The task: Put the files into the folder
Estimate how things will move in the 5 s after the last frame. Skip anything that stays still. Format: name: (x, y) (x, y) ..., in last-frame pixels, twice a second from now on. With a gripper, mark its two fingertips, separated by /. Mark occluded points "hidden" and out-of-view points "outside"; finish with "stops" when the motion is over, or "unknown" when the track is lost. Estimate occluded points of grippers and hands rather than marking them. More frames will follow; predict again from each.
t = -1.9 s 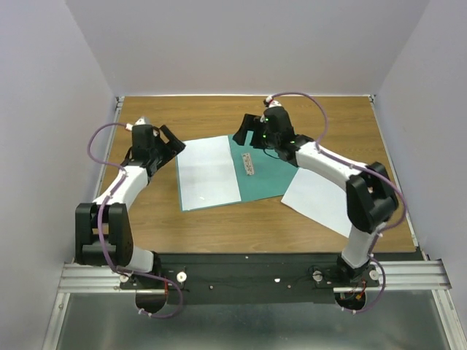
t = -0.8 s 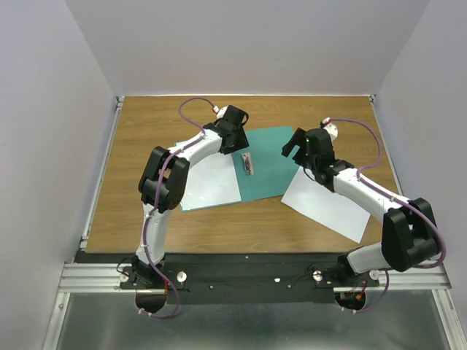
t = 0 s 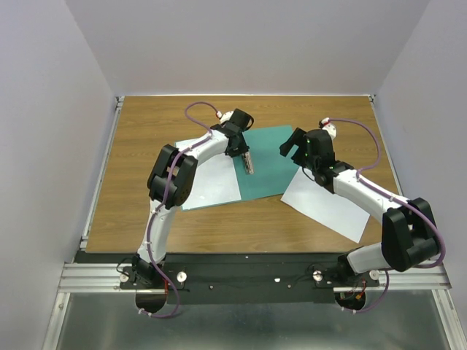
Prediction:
teal folder with metal clip: (236, 167) (236, 166) (234, 165) (233, 164) (228, 169) (222, 174) stops
robot's left gripper: (238, 154)/(243, 153) (238, 153)/(241, 152) (239, 152)/(241, 151) (236, 150)/(237, 150) (228, 159)/(228, 159) (223, 162)/(223, 162) stops
robot's right gripper: (283, 146)/(302, 156) (280, 148)/(299, 158) (279, 148)/(298, 158) (278, 149)/(297, 158) (258, 157)/(272, 160) (234, 175)/(244, 175) (230, 179)/(235, 180) (229, 180)/(233, 181) stops

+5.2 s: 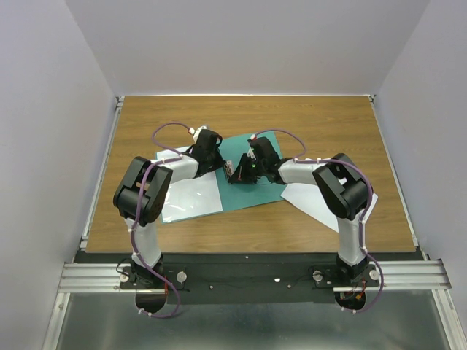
robot's left gripper: (222, 163)/(222, 163) (223, 162)/(223, 162) (224, 159)/(224, 159) (226, 157)/(226, 157) (226, 156)/(226, 156) (225, 157)/(225, 157) (211, 155)/(219, 152) (200, 158)/(217, 152) (220, 180)/(234, 177) (228, 166)/(241, 163) (222, 156)/(234, 152)
robot's right gripper: (231, 180)/(231, 180) (232, 180)/(232, 180) (235, 177)/(235, 177) (240, 172)/(240, 172) (248, 165)/(248, 165) (252, 160)/(252, 160) (250, 142)/(272, 146) (283, 149)/(306, 158) (251, 176)/(271, 181) (248, 178)/(265, 186) (246, 177)/(263, 185)

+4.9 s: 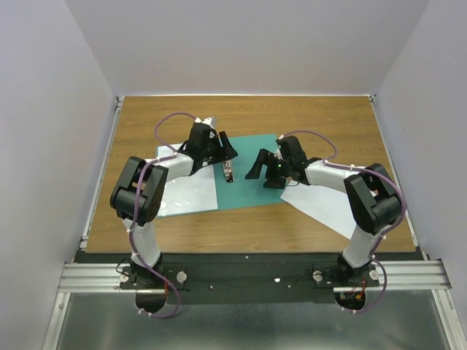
white paper sheet: (329, 198) (329, 198) (329, 198) (329, 198) (328, 199) (319, 198) (311, 197) (307, 194) (298, 175) (290, 155) (290, 154)
robot's left gripper: (224, 157)/(236, 153) (220, 150)/(234, 146) (238, 162)/(256, 161) (266, 202)/(284, 205) (271, 208)/(288, 209) (277, 201)/(295, 199) (278, 200)/(288, 197) (281, 198)/(281, 198) (277, 175)/(277, 175) (256, 155)/(256, 155) (263, 163)/(263, 163)
robot's right gripper: (247, 178)/(264, 185) (245, 175)/(262, 182) (302, 138)/(319, 150) (334, 177)/(351, 194) (329, 182)/(346, 199) (318, 182)/(334, 197) (313, 180)/(328, 195) (311, 180)/(325, 194) (317, 146)/(333, 153) (307, 137)/(315, 118) (307, 142)/(309, 118)

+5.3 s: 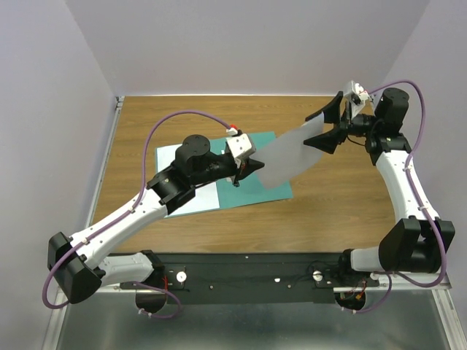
white paper sheet: (290, 153) (284, 144) (277, 142) (274, 154) (272, 166) (265, 169) (261, 168) (257, 165) stops
robot's left gripper: (265, 164)/(265, 164) (260, 155)/(260, 155) (205, 135)/(228, 137) (194, 155)/(215, 152) (201, 163)/(220, 161) (203, 162)/(222, 160) (205, 163)/(224, 160) (206, 164)/(225, 162) (208, 165)/(226, 162) stops
robot's right gripper: (305, 141)/(305, 120) (301, 133)/(301, 133) (295, 130)/(295, 130) (283, 151)/(283, 151) (283, 158)/(283, 158) (276, 157)/(276, 157) (272, 156)/(272, 156) (269, 153)/(269, 153) (267, 149)/(267, 149) stops

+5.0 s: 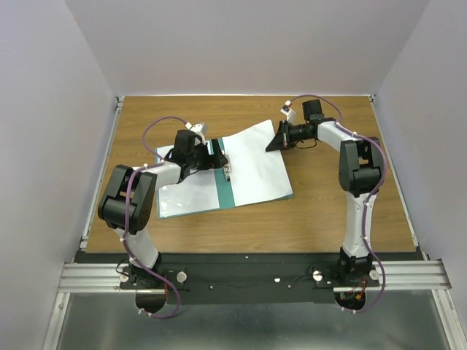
robot's left gripper: (209, 162)/(227, 160) (210, 163)/(227, 161) (210, 163)/(227, 162) (210, 163)/(227, 162) (210, 163)/(227, 162) (210, 163)/(227, 162) (207, 159)/(224, 157) (193, 168)/(209, 163) stops
robot's right gripper: (266, 150)/(266, 150) (265, 150)/(265, 150) (265, 152)/(265, 152) (264, 151)/(264, 151) (263, 150)/(270, 153) (264, 147)/(280, 151) (264, 141)/(282, 144) (229, 135)/(241, 133) (215, 141)/(225, 140) (208, 145)/(218, 144) (208, 147)/(218, 147)

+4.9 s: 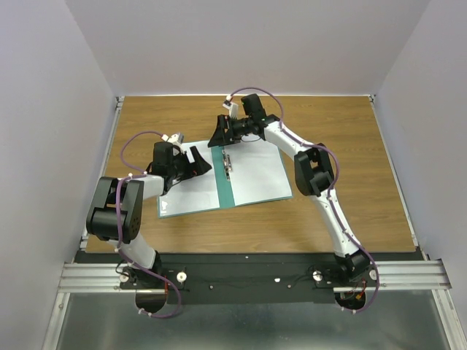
robot's left gripper: (194, 171)/(210, 166) (194, 171)/(210, 166) (194, 171)/(210, 166) (194, 170)/(210, 166) (194, 170)/(210, 166) (194, 170)/(210, 166) (195, 169)/(211, 165) (192, 168)/(209, 162) (201, 150)/(216, 144) (216, 159)/(225, 156) (221, 159)/(225, 157)
robot's right gripper: (208, 147)/(218, 146) (208, 147)/(218, 147) (209, 151)/(218, 152) (209, 154)/(218, 155) (209, 154)/(217, 153) (209, 157)/(218, 156) (210, 162)/(218, 160) (215, 152)/(227, 148) (224, 155)/(236, 159) (223, 164)/(232, 168) (223, 164)/(232, 168)

